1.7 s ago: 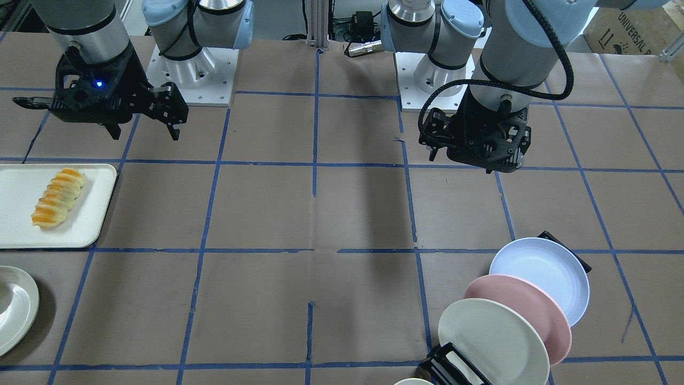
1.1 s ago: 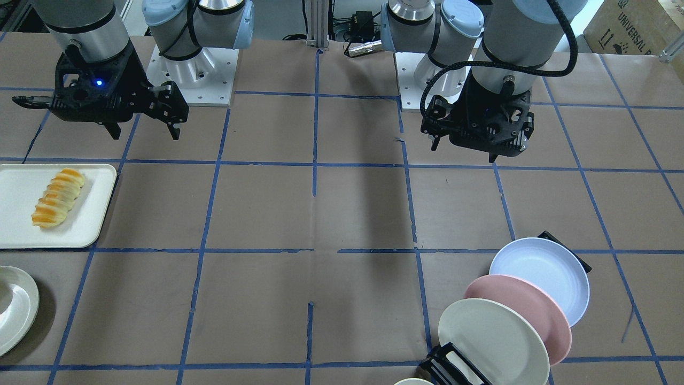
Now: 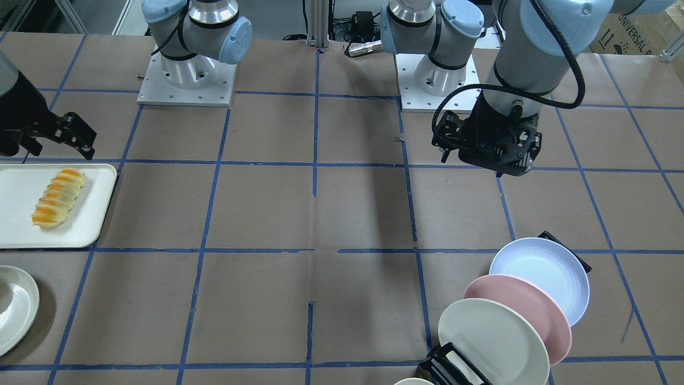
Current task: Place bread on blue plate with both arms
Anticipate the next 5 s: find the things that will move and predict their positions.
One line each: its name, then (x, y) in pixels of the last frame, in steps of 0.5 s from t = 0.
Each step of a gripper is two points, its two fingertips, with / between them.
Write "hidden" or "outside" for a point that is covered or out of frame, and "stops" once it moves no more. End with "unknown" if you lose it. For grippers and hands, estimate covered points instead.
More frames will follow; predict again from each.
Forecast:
striped golden bread: (59, 197) (59, 197) (59, 197) (59, 197) (59, 197) (59, 197) (54, 197) (35, 196) (16, 196) (9, 180) (27, 165)
blue plate: (540, 281) (540, 281) (540, 281) (540, 281) (540, 281) (540, 281) (538, 274) (531, 247) (524, 219) (483, 203) (418, 196)
robot's left gripper: (499, 173)/(449, 160) (567, 199)/(519, 181) (600, 247)/(554, 229) (606, 300)/(563, 281) (600, 311)/(563, 294) (587, 309)/(555, 294) (575, 307)/(554, 297) (575, 293)/(572, 292) (577, 246)/(574, 245) (509, 208)/(505, 207) (403, 201)/(400, 201)
robot's right gripper: (91, 157)/(42, 153) (65, 184)/(26, 175) (73, 211)/(40, 202) (72, 209)/(38, 198) (76, 202)/(43, 191) (78, 202)/(45, 191) (77, 204)/(50, 195) (62, 203)/(55, 202) (29, 203)/(23, 201) (5, 180)/outside (55, 147)/(46, 148)

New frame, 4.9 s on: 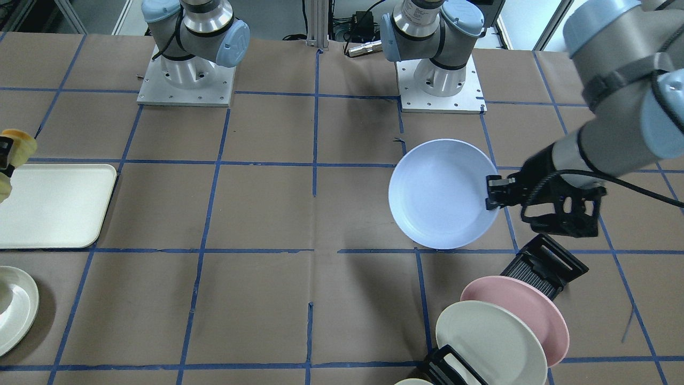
striped golden bread: (7, 165) (77, 166) (135, 169) (163, 177) (214, 195) (262, 211) (274, 212) (286, 212) (294, 213) stops
blue plate: (444, 194) (356, 204) (293, 211) stops
robot's left gripper: (431, 202)/(428, 202) (348, 188)/(344, 188) (339, 178)/(315, 182) (392, 199)/(349, 199) (469, 197)/(423, 192) (486, 183)/(439, 178) (498, 179)/(450, 169) (504, 177)/(456, 167) stops
robot's right gripper: (36, 155)/(28, 155) (103, 141)/(94, 142) (144, 163)/(136, 165) (167, 168)/(159, 170) (222, 183)/(216, 185) (262, 202)/(256, 204) (291, 211)/(286, 214) (293, 212)/(288, 215) (303, 204)/(277, 218) (305, 199)/(272, 217) (294, 207)/(254, 224)

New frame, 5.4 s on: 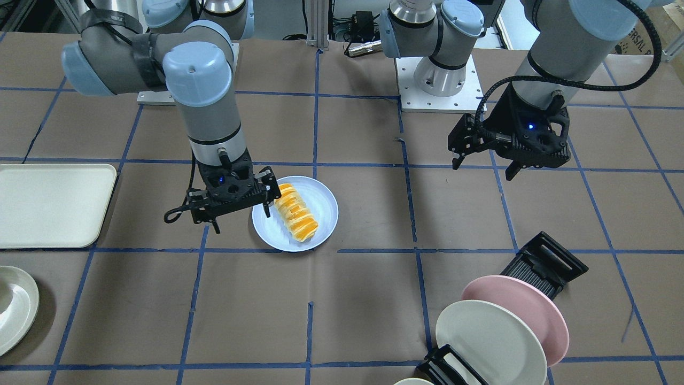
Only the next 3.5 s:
robot's left gripper: (504, 175)/(456, 165) (508, 173)/(459, 163) (509, 167)/(460, 157) (510, 164)/(460, 154) (501, 168)/(454, 158) (504, 162)/(455, 152) (503, 160)/(455, 150) (504, 153)/(455, 144)
robot's right gripper: (252, 213)/(205, 226) (173, 193)/(117, 198) (108, 195)/(53, 192) (84, 186)/(35, 181) (93, 174)/(42, 170) (153, 147)/(96, 153) (187, 124)/(128, 133) (199, 125)/(142, 135)

